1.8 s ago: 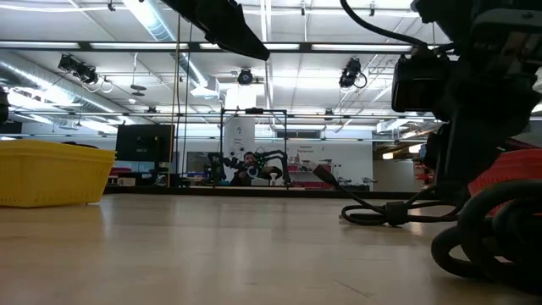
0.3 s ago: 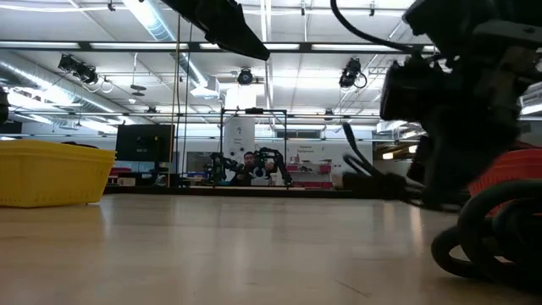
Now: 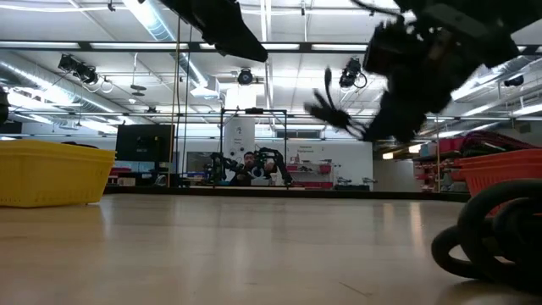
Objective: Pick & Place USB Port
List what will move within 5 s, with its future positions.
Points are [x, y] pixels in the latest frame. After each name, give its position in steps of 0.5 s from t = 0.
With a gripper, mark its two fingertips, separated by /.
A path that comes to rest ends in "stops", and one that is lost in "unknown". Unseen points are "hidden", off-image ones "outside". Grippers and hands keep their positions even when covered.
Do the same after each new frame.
thin black USB cable: [342, 114] [322, 28] [300, 11] [289, 9] [278, 23] [204, 77] [84, 96] [31, 99] hidden hidden hidden
robot's left gripper: [267, 58]/[266, 55] [285, 19]/[284, 10] outside outside [290, 5]/[291, 2] [232, 74]/[233, 73] [104, 100]/[103, 101] [52, 97]/[50, 97] [50, 113]/[44, 118] [72, 109]/[66, 113] [154, 76]/[147, 66]
robot's right gripper: [369, 142]/[369, 142] [328, 46]/[328, 46] [306, 20]/[306, 20] [293, 16]/[293, 16] [295, 20]/[295, 22] [313, 36]/[315, 39] [322, 61]/[325, 63] [322, 65]/[324, 68] [320, 61]/[322, 65] [320, 61]/[322, 64] [386, 57]/[379, 74]

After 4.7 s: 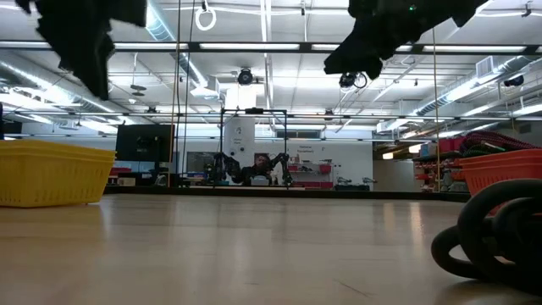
thick black cable with red strap: [505, 236] [505, 236] [505, 236] [505, 236] [505, 236] [499, 233] [472, 216] hidden hidden hidden hidden
robot's left gripper: [103, 101]/[96, 97] [161, 74]/[155, 65] [165, 71]/[158, 63] [166, 70]/[162, 60] [172, 65]/[168, 53] [172, 65]/[168, 53] [172, 64]/[168, 53] [211, 24]/[208, 6] outside outside outside
robot's right gripper: [325, 64]/[325, 70] [436, 19]/[422, 46] outside outside outside outside outside [335, 84]/[335, 84] outside outside outside

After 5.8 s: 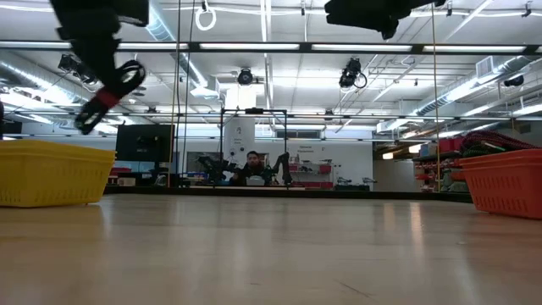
thick black cable with red strap: [109, 97] [47, 103] [33, 115] [45, 131] [61, 146] stops
robot's left gripper: [119, 94]/[120, 95] [59, 101]/[58, 102] [42, 115]/[41, 117] [50, 127]/[49, 128] [70, 125]/[65, 131] [140, 69]/[140, 69] [131, 15]/[132, 6] [132, 6]/outside outside [146, 19]/outside [156, 78]/[146, 60]
robot's right gripper: [325, 10]/[327, 19] [325, 17]/[327, 26] [325, 21]/[328, 29] [326, 21]/[328, 30] [326, 23]/[328, 31] [355, 13]/[355, 21] [415, 14]/[412, 25] [441, 23]/[434, 36] [454, 18]/[439, 32] [446, 38]/[431, 52] [429, 79]/[422, 88]

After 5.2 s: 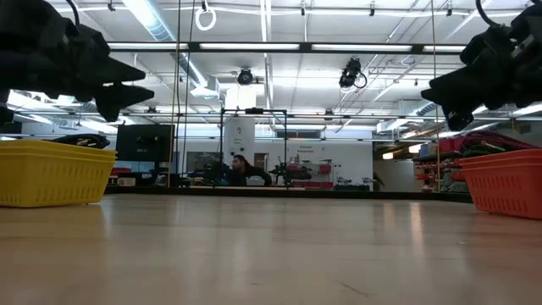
robot's right gripper: [429, 86]/[422, 95] [428, 100]/[422, 109] stops

